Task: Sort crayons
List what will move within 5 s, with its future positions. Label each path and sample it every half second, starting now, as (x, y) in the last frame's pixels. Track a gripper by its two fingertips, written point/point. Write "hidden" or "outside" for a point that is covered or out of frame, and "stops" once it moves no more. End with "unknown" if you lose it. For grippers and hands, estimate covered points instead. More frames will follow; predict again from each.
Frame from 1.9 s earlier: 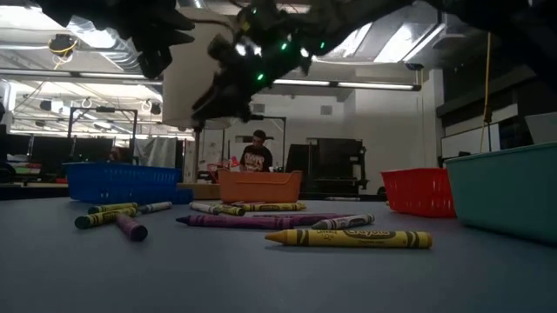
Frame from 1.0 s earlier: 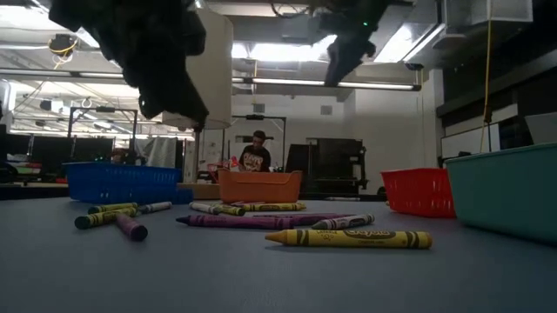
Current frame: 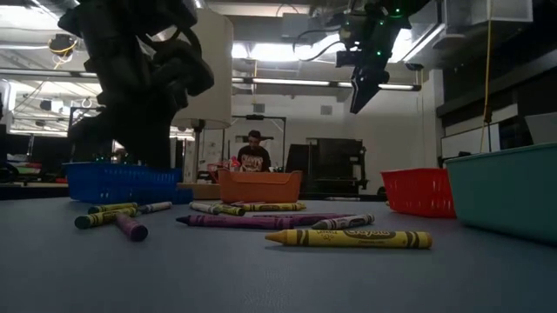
gray crayon: (155, 208) (156, 208) (160, 208) (163, 208) (174, 209) (176, 209) (213, 170) (258, 139) (260, 135) (260, 135) hidden
robot's left gripper: (160, 173)/(166, 170) (153, 207)/(159, 205) (157, 206)/(163, 204) (165, 209)/(171, 207) (167, 223)/(173, 221) (170, 221)/(171, 220) (221, 167)/(222, 166) (262, 136)/(263, 136) (258, 138)/(259, 138) stops
robot's right gripper: (354, 113)/(352, 112) (353, 112)/(351, 112) (351, 111)/(349, 111) (351, 111)/(349, 111) (351, 111)/(349, 111) (351, 111)/(349, 111) (351, 111)/(349, 111) (352, 111)/(349, 111) (354, 112)/(351, 112) (366, 113)/(365, 116) (376, 113)/(378, 118)

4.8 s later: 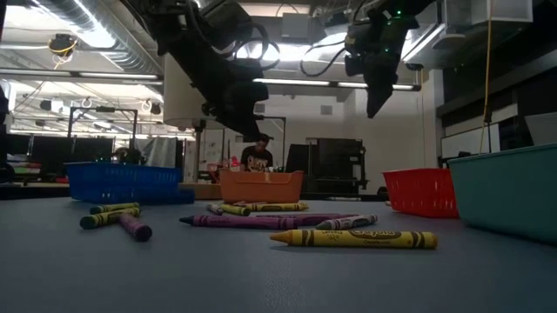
green crayon: hidden hidden hidden hidden hidden (396, 203) (386, 200) (354, 179) (324, 149) (308, 129) (303, 127)
robot's left gripper: (256, 138)/(261, 138) (256, 138)/(261, 138) (256, 137)/(261, 138) (256, 137)/(261, 138) (256, 137)/(261, 138) (256, 137)/(261, 138) (259, 136)/(264, 137) (275, 127)/(279, 126) (285, 118)/(289, 115) (290, 111)/(294, 108) (289, 113)/(293, 109)
robot's right gripper: (370, 113)/(371, 117) (379, 124)/(386, 127) (380, 176)/(389, 176) (388, 198)/(398, 197) (390, 207)/(400, 205) (392, 206)/(395, 206) (389, 205)/(390, 205) (345, 179)/(345, 180) (322, 146)/(322, 148) (295, 116)/(295, 118) (294, 120)/(294, 121)

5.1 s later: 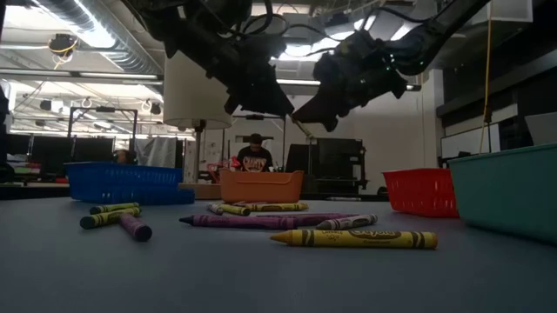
green crayon: (302, 127) (300, 125) (292, 112) (290, 110) (289, 108) (288, 107) (288, 108) (289, 109) (292, 116) (292, 116) (295, 121)
robot's left gripper: (288, 113)/(293, 109) (284, 106)/(290, 103) (286, 98)/(292, 93) (286, 97)/(292, 92) (286, 97)/(291, 93) (288, 95)/(288, 95) (288, 95)/(288, 95) (288, 95)/(288, 95) (289, 99)/(289, 99) (277, 121)/(283, 117) (280, 114)/(286, 109)
robot's right gripper: (293, 117)/(293, 118) (298, 123)/(298, 124) (289, 110)/(289, 110) (287, 108)/(287, 109) (285, 103)/(285, 104) (285, 104)/(285, 105) (285, 105)/(286, 105) (285, 105)/(286, 105) (289, 112)/(289, 113) (290, 114)/(290, 115) (293, 120)/(293, 121)

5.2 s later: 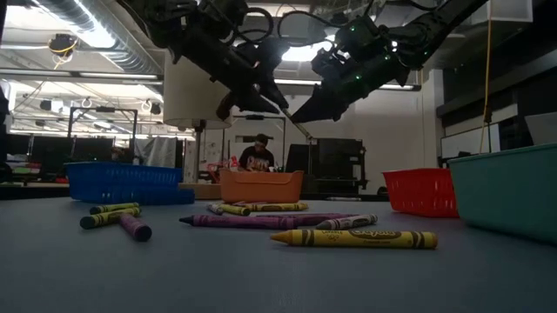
green crayon: (296, 123) (295, 121) (293, 119) (291, 120) (285, 130) (230, 127) (163, 123) (134, 139) (132, 155) hidden hidden
robot's left gripper: (283, 110)/(289, 105) (284, 108)/(290, 102) (287, 105)/(288, 104) (287, 105)/(288, 104) (283, 114)/(283, 114) (228, 107)/(228, 107) (166, 109)/(167, 109) (143, 116)/(145, 115) (143, 116)/(147, 115) (143, 116)/(147, 115) (151, 114)/(155, 113)
robot's right gripper: (292, 120)/(293, 120) (289, 113)/(289, 113) (289, 113)/(289, 114) (289, 113)/(289, 114) (292, 119)/(294, 123) (304, 137)/(306, 139) (304, 137)/(306, 138) (306, 138)/(309, 139) (323, 142)/(327, 143) (332, 172)/(337, 172) (334, 184)/(342, 185)

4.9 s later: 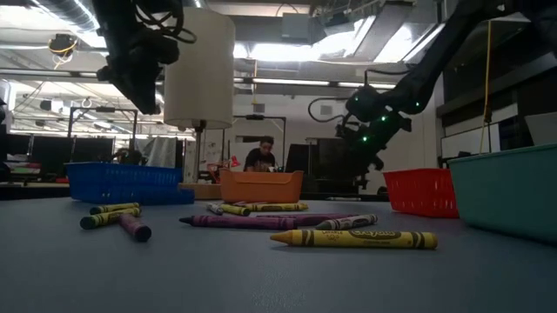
robot's right gripper: (332, 180)/(339, 181) (336, 189)/(345, 190) (338, 192)/(346, 192) (332, 194)/(336, 193) (324, 185)/(324, 185) (324, 193)/(324, 193) (332, 199)/(332, 199) (336, 194)/(336, 194) (366, 180)/(366, 180) (415, 207)/(415, 207) (415, 211)/(415, 211)

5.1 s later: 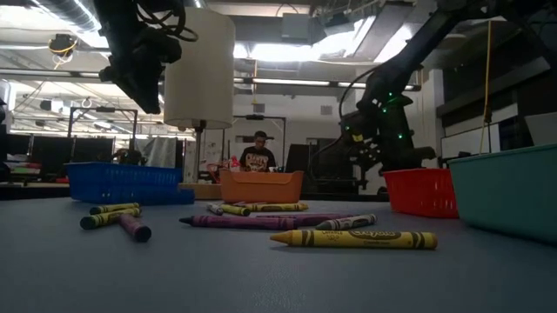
purple crayon: hidden hidden hidden hidden hidden hidden (392, 203) (386, 199) (357, 175) (313, 146) (268, 123)
robot's right gripper: (416, 211)/(414, 211) (424, 194)/(420, 195) (409, 189)/(406, 189) (423, 209)/(418, 208) (420, 200)/(416, 199) (394, 201)/(390, 199) (383, 203)/(380, 201) (382, 203)/(381, 203) (354, 179)/(354, 179) (287, 140)/(286, 140) (262, 124)/(260, 122)

